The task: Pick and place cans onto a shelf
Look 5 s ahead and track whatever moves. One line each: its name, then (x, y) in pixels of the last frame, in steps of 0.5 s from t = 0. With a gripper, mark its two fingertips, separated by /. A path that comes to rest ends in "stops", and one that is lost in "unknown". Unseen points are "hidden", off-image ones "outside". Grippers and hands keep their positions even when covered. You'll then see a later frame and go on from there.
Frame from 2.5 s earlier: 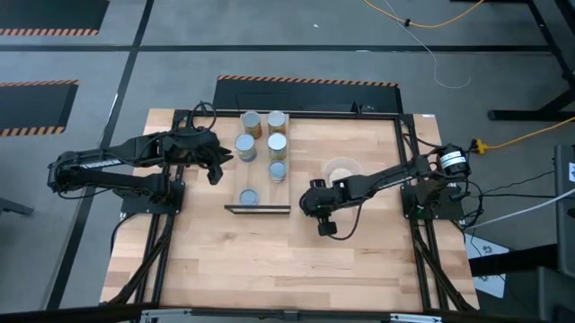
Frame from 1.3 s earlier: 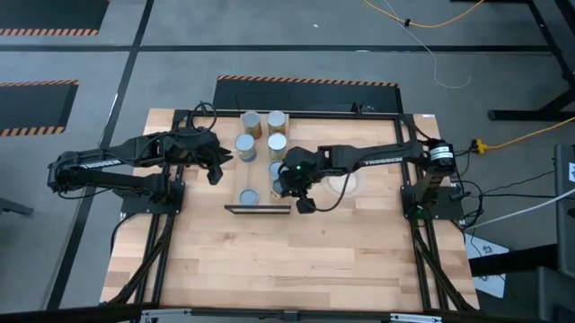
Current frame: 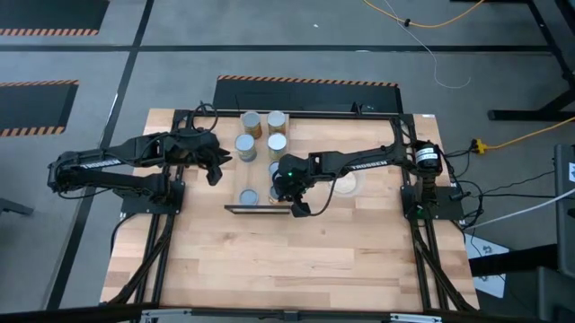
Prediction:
robot's right gripper: (279, 201)/(279, 200) (279, 202)/(278, 199) (279, 202)/(278, 199) (281, 200)/(280, 197) (282, 194)/(281, 189) (283, 193)/(284, 186) (285, 196)/(285, 189) (284, 196)/(285, 189) (287, 197)/(286, 190) (300, 201)/(295, 195) (291, 199)/(284, 194)

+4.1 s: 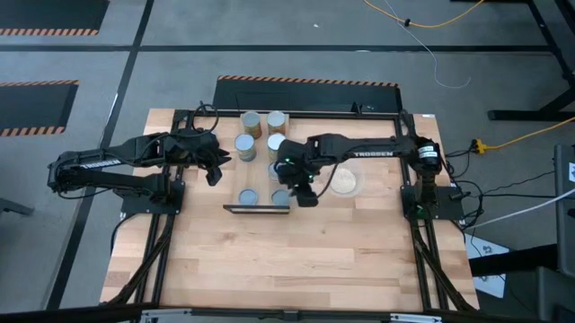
robot's right gripper: (291, 197)/(289, 190) (297, 201)/(292, 195) (290, 200)/(284, 194) (290, 201)/(284, 197) (291, 204)/(285, 200) (288, 202)/(287, 202) (284, 202)/(284, 201) (284, 203)/(283, 202) (283, 206)/(281, 201) (285, 203)/(281, 198) (291, 197)/(286, 194)

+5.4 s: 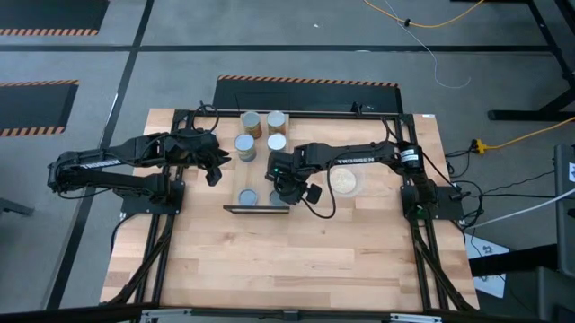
robot's left gripper: (230, 154)/(231, 158) (230, 154)/(231, 158) (230, 154)/(231, 158) (230, 154)/(231, 158) (230, 154)/(231, 158) (230, 154)/(231, 158) (230, 154)/(231, 158) (230, 154)/(231, 158) (227, 146)/(230, 152) (216, 124)/(222, 130) (204, 112)/(210, 116)
robot's right gripper: (289, 197)/(283, 194) (289, 197)/(284, 195) (287, 198)/(285, 197) (284, 204)/(283, 203) (280, 205)/(279, 203) (278, 204)/(277, 203) (274, 204)/(273, 202) (275, 205)/(273, 200) (280, 198)/(279, 193) (295, 195)/(293, 189) (292, 190)/(290, 183)

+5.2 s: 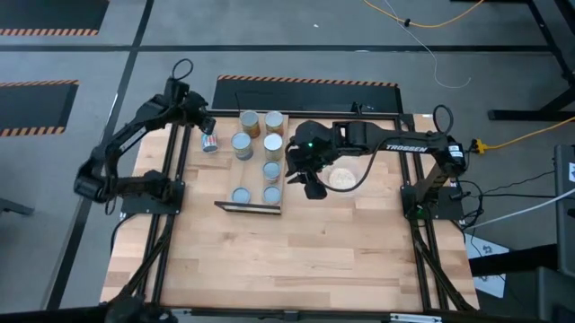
can with blue and red label: (209, 142) (209, 142) (209, 142) (209, 142) (209, 144) (208, 147) (207, 150) (205, 153) (203, 157) (200, 163) (191, 169)
robot's left gripper: (209, 118)/(214, 121) (211, 122)/(216, 124) (211, 123)/(216, 125) (211, 124)/(216, 126) (214, 134)/(219, 136) (215, 135)/(220, 137) (209, 138)/(214, 139) (208, 143)/(213, 145) (207, 146)/(212, 149) (202, 155)/(206, 159) (198, 167)/(200, 170)

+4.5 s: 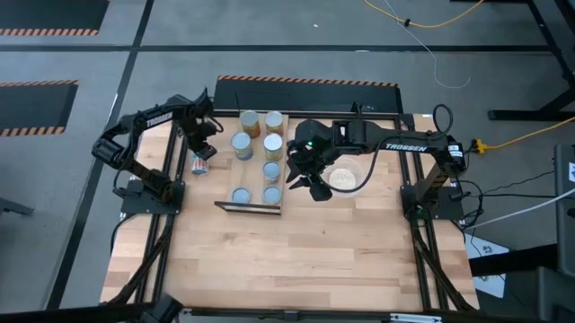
can with blue and red label: (200, 163) (191, 169) (188, 171) (192, 164) (198, 152) (203, 139) (208, 128) (211, 124) (210, 125) (207, 125) (205, 124)
robot's left gripper: (202, 155)/(206, 159) (198, 167)/(200, 170) (198, 168)/(198, 168) (201, 162)/(201, 162) (215, 143)/(215, 143) (223, 126)/(223, 126) (216, 118)/(216, 118) (212, 108)/(212, 108) (206, 116)/(206, 116) stops

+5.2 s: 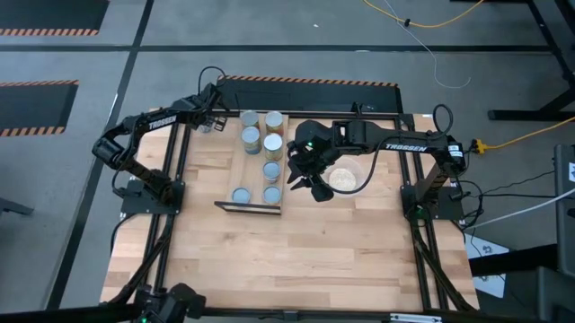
robot's left gripper: (201, 113)/(206, 116) (200, 112)/(208, 115) (199, 111)/(211, 115) (198, 112)/(210, 117) (201, 118)/(213, 124) (203, 121)/(212, 125) (205, 124)/(210, 126) (207, 125)/(207, 126) (206, 128)/(206, 128) (205, 135)/(205, 135) (203, 129)/(203, 129)

